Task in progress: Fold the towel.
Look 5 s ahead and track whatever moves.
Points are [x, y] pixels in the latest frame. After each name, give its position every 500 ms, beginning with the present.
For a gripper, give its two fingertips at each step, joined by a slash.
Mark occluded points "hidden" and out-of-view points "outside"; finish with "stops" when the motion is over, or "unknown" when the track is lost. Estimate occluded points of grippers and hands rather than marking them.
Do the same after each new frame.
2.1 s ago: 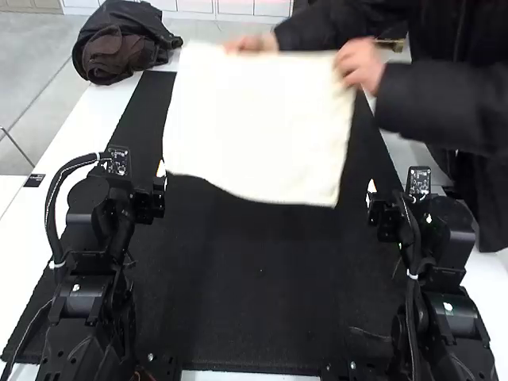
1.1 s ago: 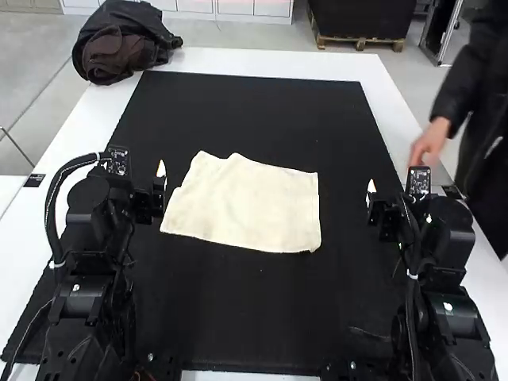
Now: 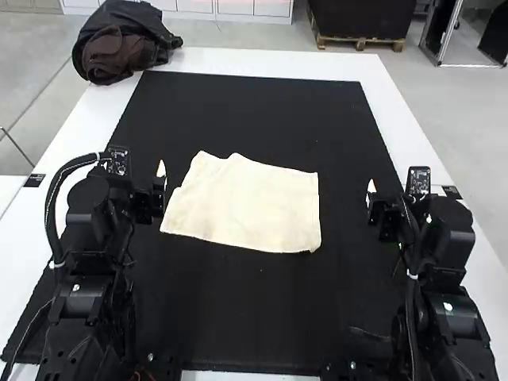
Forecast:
robot's left gripper: [120, 161]/[161, 164] [120, 161]/[161, 164] [120, 161]/[161, 164] [119, 159]/[161, 163] [106, 121]/[153, 126] [101, 26]/[149, 31] [136, 139]/[171, 144] [150, 156]/[182, 162] [165, 156]/[194, 160] [172, 156]/[199, 160] [175, 160]/[201, 164]
robot's right gripper: [375, 181]/[415, 178] [375, 181]/[415, 178] [375, 181]/[415, 178] [372, 181]/[412, 173] [377, 157]/[422, 144] [386, 58]/[430, 49] [350, 178]/[380, 179] [328, 168]/[356, 164] [316, 168]/[343, 165] [307, 172]/[332, 168] [304, 176]/[328, 173]

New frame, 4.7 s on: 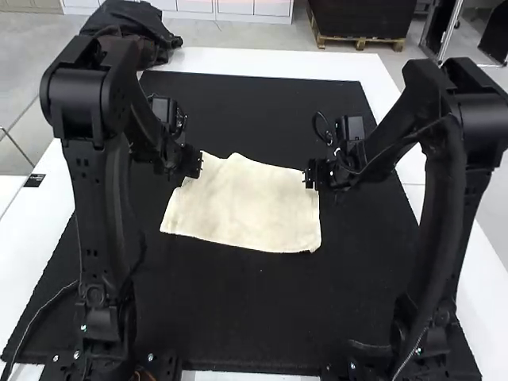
cream towel: [245, 203] [245, 203] [245, 203] [245, 203] [245, 202] [244, 202] [244, 202] [244, 202] [242, 208] [241, 214] [240, 217]
robot's left gripper: [173, 158]/[200, 161] [175, 162]/[201, 165] [175, 163]/[201, 167] [190, 166]/[190, 166] [190, 161]/[190, 161] [192, 149]/[192, 149] [182, 145]/[182, 145] [176, 155]/[176, 155] [172, 155]/[172, 155] [170, 171]/[170, 171] [164, 188]/[164, 188]
robot's right gripper: [305, 175]/[330, 172] [303, 176]/[328, 173] [301, 177]/[326, 175] [310, 176]/[310, 176] [308, 176]/[308, 176] [315, 164]/[315, 164] [316, 160]/[316, 160] [317, 171]/[317, 171] [317, 178]/[317, 178] [319, 198]/[319, 198] [319, 211]/[319, 211]

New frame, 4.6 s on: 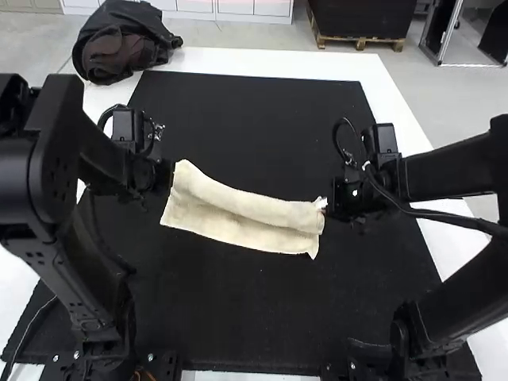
cream towel: [240, 215] [240, 218] [240, 220] [240, 223] [239, 223] [239, 223] [238, 223] [240, 224] [240, 222] [231, 218] [224, 216]
robot's left gripper: [169, 173]/[169, 173] [164, 189]/[164, 189] [155, 193]/[169, 196] [133, 177]/[166, 181] [117, 150]/[152, 152] [114, 144]/[151, 145] [112, 137]/[150, 138] [113, 140]/[150, 139] [113, 141]/[150, 140] [114, 147]/[151, 145] [114, 152]/[151, 151]
robot's right gripper: [319, 202]/[319, 202] [319, 214]/[319, 214] [314, 219]/[325, 220] [314, 216]/[338, 219] [310, 225]/[334, 227] [301, 222]/[324, 222] [300, 222]/[323, 222] [305, 229]/[305, 229] [313, 199]/[313, 199] [285, 200]/[285, 200] [260, 198]/[260, 198]

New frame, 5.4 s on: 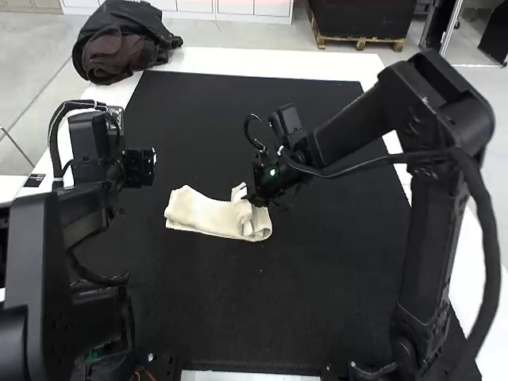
cream towel: [218, 214] [213, 212] [208, 210] [205, 209] [202, 208] stops
robot's left gripper: [114, 150]/[151, 149] [114, 148]/[151, 147] [115, 158]/[152, 157] stops
robot's right gripper: [236, 196]/[236, 196] [217, 188]/[217, 188] [200, 183]/[200, 183] [189, 183]/[189, 183] [178, 178]/[184, 179] [154, 167]/[175, 170] [178, 154]/[198, 159] [206, 152]/[206, 152] [215, 188]/[215, 188] [210, 188]/[210, 188] [206, 198]/[206, 198]

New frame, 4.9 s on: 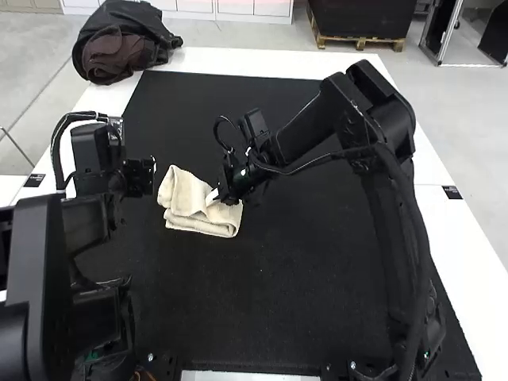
robot's left gripper: [114, 159]/[151, 157] [113, 157]/[151, 156] [114, 158]/[151, 156] [113, 157]/[151, 156] [113, 157]/[151, 156] [113, 155]/[150, 154] [113, 154]/[150, 153] [109, 132]/[147, 130] [108, 113]/[147, 110] [121, 93]/[159, 90] [113, 76]/[155, 73]
robot's right gripper: [206, 198]/[206, 198] [203, 205]/[203, 205] [203, 192]/[203, 192] [194, 163]/[194, 163] [182, 176]/[182, 176] [178, 189]/[178, 189] [172, 198]/[172, 198] [171, 173]/[171, 173] [189, 97]/[189, 97] [235, 42]/[235, 42] [291, 15]/[291, 15]

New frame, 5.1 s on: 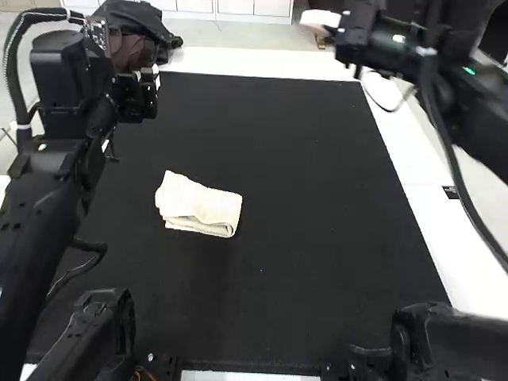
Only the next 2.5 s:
robot's left gripper: [112, 70]/[155, 67] [96, 53]/[145, 51] [79, 44]/[134, 44] [66, 54]/[125, 55] [86, 95]/[138, 97] [109, 147]/[152, 144]
robot's right gripper: [306, 11]/[306, 11] [373, 32]/[373, 32] [416, 46]/[446, 27] [433, 70]/[495, 70] [408, 110]/[457, 116] [395, 161]/[438, 170]

